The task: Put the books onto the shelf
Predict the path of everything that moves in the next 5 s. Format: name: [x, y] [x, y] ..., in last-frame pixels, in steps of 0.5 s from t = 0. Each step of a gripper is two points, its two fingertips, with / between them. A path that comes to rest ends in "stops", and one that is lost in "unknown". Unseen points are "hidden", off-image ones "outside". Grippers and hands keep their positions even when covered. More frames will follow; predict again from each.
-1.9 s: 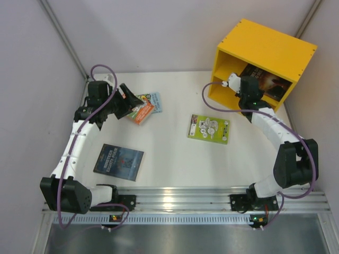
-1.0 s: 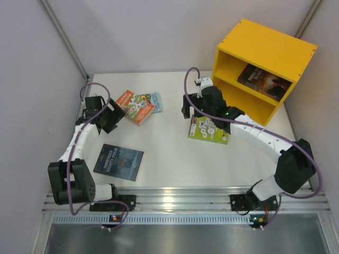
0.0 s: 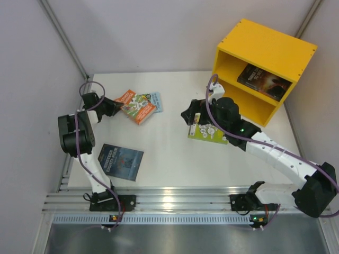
orange book: [136, 107] [143, 102] [163, 114] [165, 119] [167, 124] [169, 129] [170, 133] [170, 136] [170, 138] [170, 138] [171, 133]
robot's left gripper: [122, 107]/[123, 105] [130, 99]/[132, 95] [147, 109]/[150, 105] [149, 116]/[151, 113] [146, 123]/[152, 115] [126, 104]/[135, 94] [143, 144]/[153, 132] [151, 139]/[156, 131] [154, 133]/[155, 130] [154, 133]/[155, 130] [147, 129]/[154, 119]
robot's right gripper: [182, 114]/[198, 110] [164, 114]/[179, 102] [150, 138]/[155, 122] [155, 128]/[155, 124] [161, 129]/[162, 125] [170, 131]/[170, 128] [170, 137]/[170, 134] [170, 138]/[170, 135] [167, 144]/[169, 134] [169, 143]/[171, 135] [172, 136]/[173, 133]

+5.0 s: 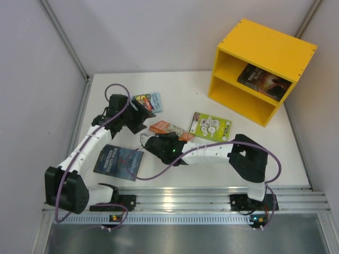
orange book: [171, 133] [194, 108] [230, 100] [239, 101] [243, 102] [247, 104] [249, 105] [251, 106] [251, 106] [253, 105] [254, 105]
robot's left gripper: [146, 126]/[154, 116] [127, 105]/[139, 93] [132, 125]/[144, 115] [134, 129]/[146, 120] [133, 129]/[146, 121] stops
robot's right gripper: [173, 135]/[174, 132] [195, 110]/[195, 108] [231, 98]/[232, 96] [236, 106]/[237, 104] [239, 110]/[241, 107] [246, 114]/[248, 111] [247, 119]/[251, 115] [244, 120]/[248, 115] [245, 118]/[246, 116] [250, 116]/[252, 114] [251, 116]/[253, 113]

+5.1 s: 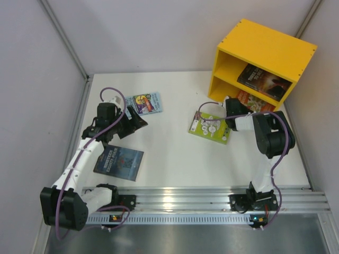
lime green book: [210, 128] [210, 128] [210, 128] [210, 128] [210, 128] [205, 126] [196, 123] [193, 125] [183, 130] [180, 133] [181, 133]
robot's left gripper: [134, 131]/[146, 123] [134, 131]/[147, 123] [134, 131]/[147, 124] [139, 126]/[150, 120] [157, 126]/[167, 121] [168, 129]/[180, 124] [164, 129]/[175, 123] [168, 128]/[178, 122] [165, 130]/[176, 123] [166, 134]/[176, 127] [172, 132]/[175, 130]
robot's right gripper: [251, 116]/[254, 113] [252, 118]/[258, 112] [245, 123]/[252, 115] [235, 117]/[246, 114] [220, 132]/[234, 137] [212, 131]/[223, 137] [195, 138]/[207, 138] [196, 123]/[208, 121] [193, 127]/[193, 127] [190, 131]/[190, 131] [191, 134]/[198, 134]

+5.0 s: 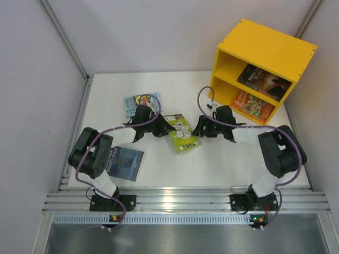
lime green book: [181, 133] [182, 133] [186, 134] [189, 137] [193, 132] [207, 119] [220, 107] [230, 105] [241, 104] [248, 104] [251, 105]
robot's left gripper: [172, 132]/[175, 129] [178, 129]/[181, 126] [175, 132]/[181, 126] [175, 127]/[178, 124] [174, 129]/[177, 126] [155, 110]/[165, 101] [138, 127]/[148, 119] [140, 129]/[150, 122] [141, 133]/[151, 126] stops
robot's right gripper: [191, 134]/[200, 134] [178, 141]/[189, 134] [184, 140]/[186, 139] [185, 144]/[191, 139] [181, 135]/[182, 134] [196, 123]/[197, 121] [214, 105]/[215, 103] [226, 98]/[227, 96] [231, 105]/[232, 103] [238, 107]/[241, 102] [240, 112]/[245, 106]

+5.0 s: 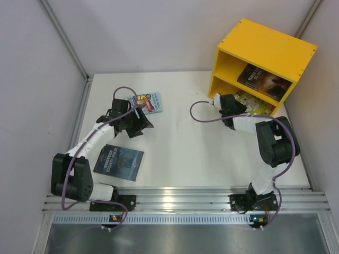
robot's left gripper: [143, 133]/[153, 126] [143, 133]/[152, 126] [142, 133]/[152, 126] [142, 133]/[152, 126] [142, 133]/[152, 126] [142, 133]/[152, 126] [142, 133]/[152, 126] [142, 133]/[152, 126] [140, 130]/[150, 124] [110, 111]/[119, 102] [113, 120]/[122, 112]
robot's right gripper: [240, 113]/[245, 107] [241, 115]/[244, 111] [246, 112]/[248, 109] [245, 115]/[250, 109] [243, 111]/[246, 107] [245, 111]/[247, 109] [246, 111]/[248, 109] [247, 110]/[249, 108] [236, 109]/[241, 103] [189, 99]/[208, 93] [169, 107]/[185, 107]

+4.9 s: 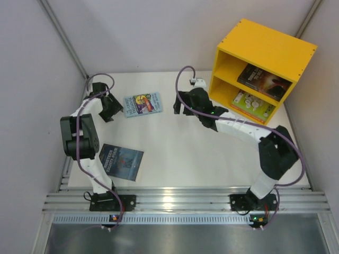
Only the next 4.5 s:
light blue book: [143, 105] [143, 105] [146, 104] [171, 126] [190, 148] [189, 148] [187, 150] [184, 146] [182, 146] [181, 144]
robot's left gripper: [113, 119]/[122, 112] [117, 114]/[125, 107] [128, 109]/[130, 107] [164, 123]/[165, 122] [158, 131]/[169, 129] [161, 148]/[162, 147] [170, 152]/[170, 152] [169, 152]/[170, 151] [159, 142]/[168, 137] [162, 143]/[170, 138]
robot's right gripper: [174, 106]/[190, 106] [155, 100]/[167, 101] [156, 104]/[162, 104] [190, 144]/[194, 144] [199, 149]/[211, 147] [193, 141]/[205, 137] [189, 148]/[198, 146] [192, 145]/[192, 145] stops

